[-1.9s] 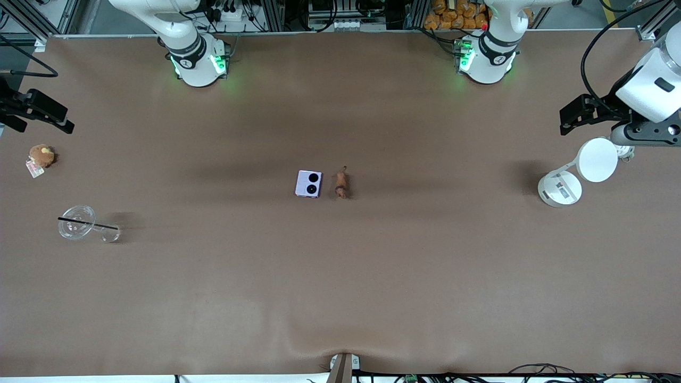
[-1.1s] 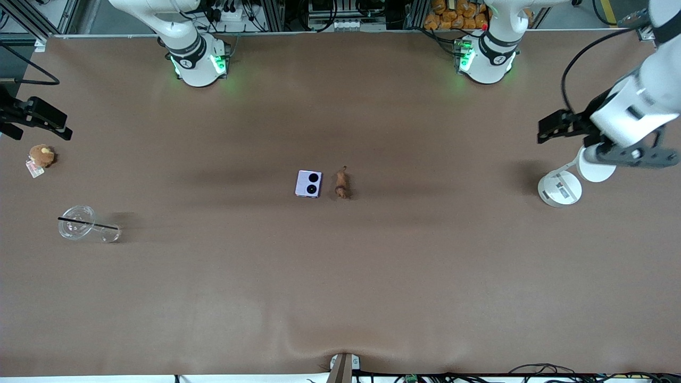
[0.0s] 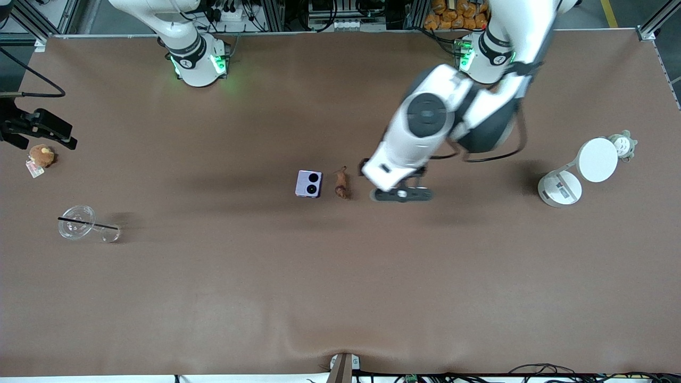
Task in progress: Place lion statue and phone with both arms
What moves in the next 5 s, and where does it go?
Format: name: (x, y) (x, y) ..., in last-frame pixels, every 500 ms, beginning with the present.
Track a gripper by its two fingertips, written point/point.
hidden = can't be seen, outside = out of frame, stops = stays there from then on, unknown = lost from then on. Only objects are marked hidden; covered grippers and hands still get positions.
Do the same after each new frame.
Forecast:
brown lion statue: (342, 183) hidden hidden hidden (344, 185) (378, 195) (442, 190) (473, 188) (493, 188) (513, 187) (514, 187)
robot's left gripper: (371, 177)/(405, 177) (337, 189)/(367, 185) (320, 183)/(348, 179) (335, 182)/(356, 181) (338, 181)/(347, 180) (368, 193)/(377, 192) (436, 189)/(446, 189) (487, 187)/(496, 187) (500, 185)/(509, 185) (508, 185)/(520, 185) (504, 196)/(535, 198)
robot's right gripper: (29, 145)/(74, 146) (33, 148)/(77, 148) (35, 150)/(78, 150) (38, 153)/(80, 153) (37, 154)/(79, 155) (42, 156)/(83, 157) (92, 169)/(131, 169) (166, 194)/(202, 194) (218, 207)/(251, 208) (252, 202)/(283, 203) (270, 201)/(299, 203)

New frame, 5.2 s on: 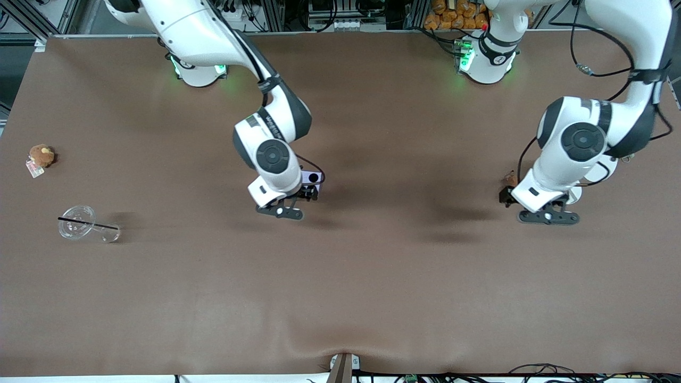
lavender flip phone: (309, 184) (309, 184) (309, 184) (309, 184) (309, 184) (309, 184) (309, 184) (308, 184) (308, 184) (298, 190) (285, 198)
robot's left gripper: (509, 206)/(544, 207) (527, 213)/(565, 210) (542, 194)/(584, 190) (585, 145)/(630, 142) (593, 114)/(640, 111) (597, 126)/(643, 125) stops
robot's right gripper: (279, 193)/(307, 198) (288, 188)/(315, 193) (292, 188)/(319, 191) (293, 189)/(319, 192) (294, 189)/(320, 193) (294, 190)/(320, 193) (295, 192)/(321, 194) (295, 192)/(320, 194) stops

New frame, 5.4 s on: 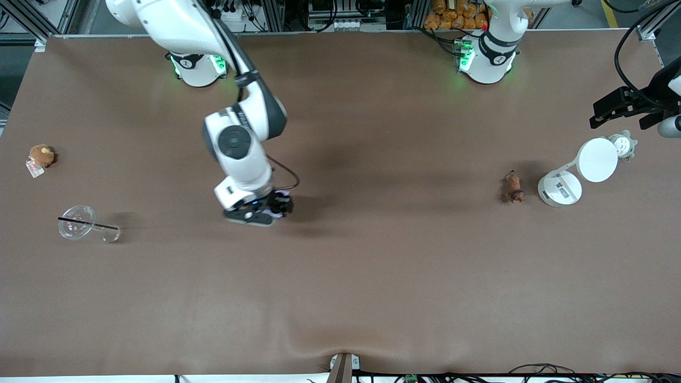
lavender flip phone: (275, 204) (219, 242) (162, 269) (144, 265) (141, 256) (134, 246) stops
robot's right gripper: (259, 210)/(284, 214) (186, 253)/(214, 255) (146, 280)/(175, 278) (128, 276)/(155, 274) (127, 265)/(152, 264) (119, 254)/(143, 255) (121, 254)/(146, 255) (110, 263)/(139, 264) (96, 267)/(128, 266) (86, 231)/(120, 231) (64, 192)/(101, 191)

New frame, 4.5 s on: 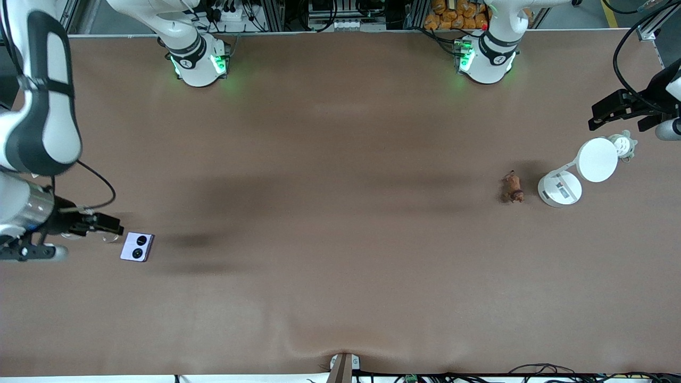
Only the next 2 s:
robot's right gripper: (87, 233)/(120, 232) (65, 194)/(102, 192) (44, 155)/(84, 155) (38, 135)/(81, 134) (36, 130)/(79, 130)

